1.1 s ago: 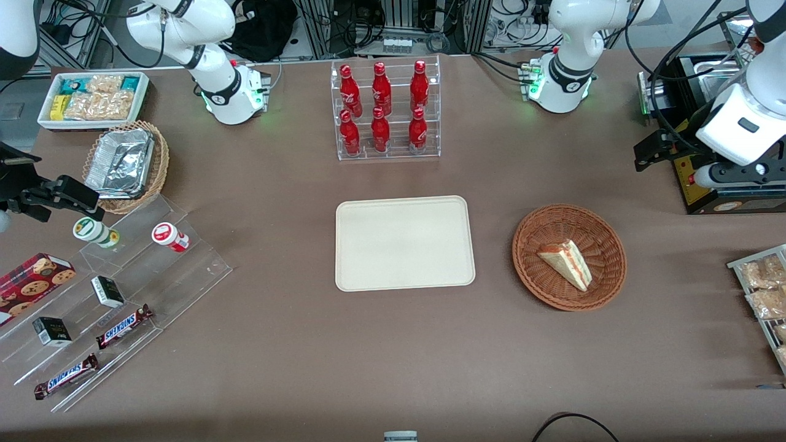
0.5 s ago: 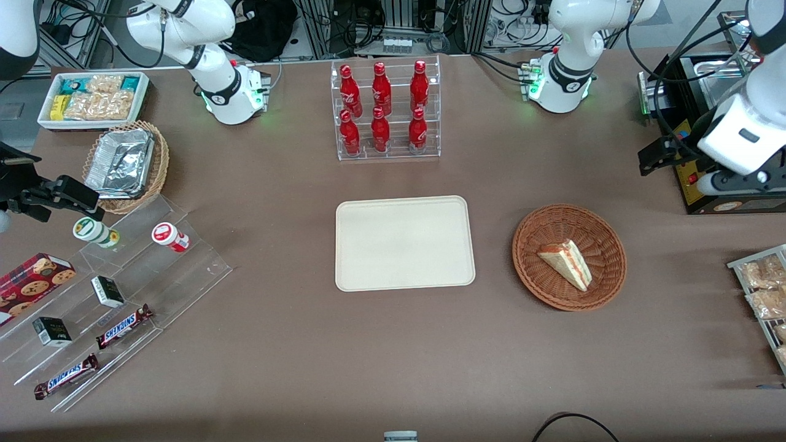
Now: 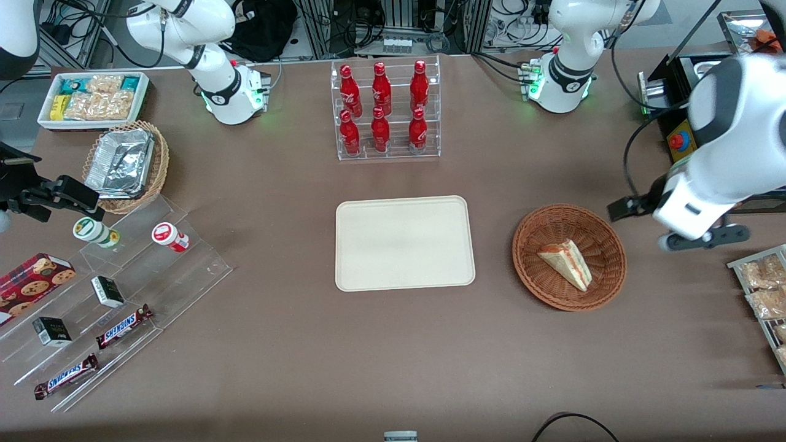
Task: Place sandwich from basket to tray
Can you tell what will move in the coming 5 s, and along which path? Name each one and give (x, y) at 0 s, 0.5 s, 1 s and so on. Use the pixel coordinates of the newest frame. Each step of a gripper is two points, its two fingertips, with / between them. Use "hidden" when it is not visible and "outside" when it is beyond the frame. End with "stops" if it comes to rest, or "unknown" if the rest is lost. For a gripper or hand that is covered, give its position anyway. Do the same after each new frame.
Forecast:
triangular sandwich: (566, 263) (566, 263) (566, 263) (566, 264) (566, 265) (543, 264) (513, 262) (472, 259) (419, 255) (404, 251) (407, 248)
gripper: (613, 217)/(656, 210) (573, 246)/(604, 230) (563, 248)/(588, 228) (555, 256)/(579, 237) (553, 260)/(573, 244) (569, 258)/(574, 254) (530, 251)/(536, 248) (452, 239)/(458, 236) (401, 233)/(406, 232) (398, 230)/(403, 229) (400, 224)/(409, 224)

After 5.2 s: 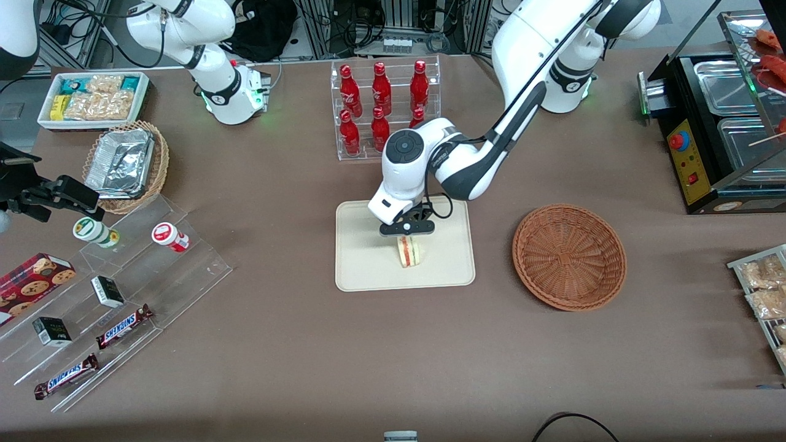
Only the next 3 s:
gripper: (396, 226)/(412, 224) (404, 226)/(438, 215) (491, 230)/(524, 206) (579, 202)/(617, 177) (619, 175)/(667, 166) (632, 174)/(683, 175) (638, 177)/(688, 176)

